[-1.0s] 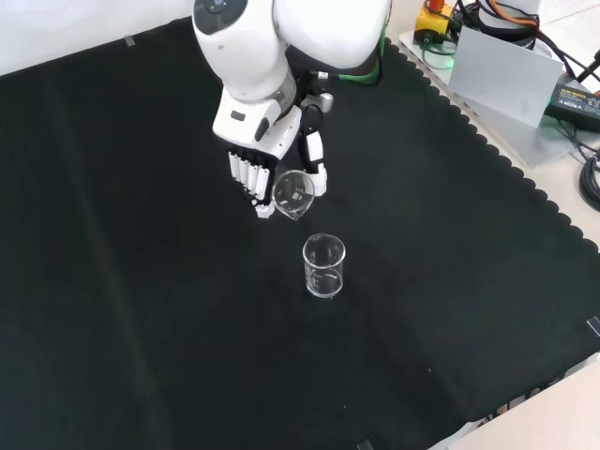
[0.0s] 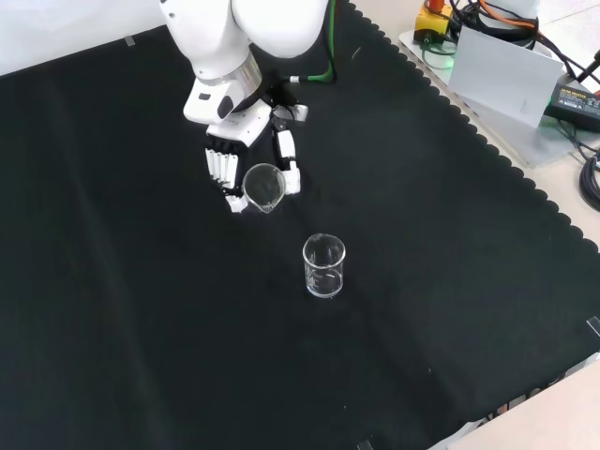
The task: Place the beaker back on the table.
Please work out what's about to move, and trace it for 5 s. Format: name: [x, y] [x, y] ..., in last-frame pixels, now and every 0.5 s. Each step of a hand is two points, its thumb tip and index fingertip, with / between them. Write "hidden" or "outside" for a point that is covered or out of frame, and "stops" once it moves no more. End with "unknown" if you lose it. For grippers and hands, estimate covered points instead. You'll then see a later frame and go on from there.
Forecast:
clear glass beaker: [264, 188] [260, 201] [255, 213] [252, 223] [254, 228] [256, 231] [258, 231] [259, 226] [262, 231] [264, 236] [258, 239]
white robot hand: [291, 191]/[243, 208] [287, 202]/[239, 219] [283, 213]/[236, 230] [280, 222]/[234, 240] [281, 226]/[236, 244] [284, 229]/[238, 247] [285, 229]/[240, 247] [286, 223]/[242, 242] [288, 227]/[245, 245] [290, 233]/[247, 249] [283, 233]/[241, 249]

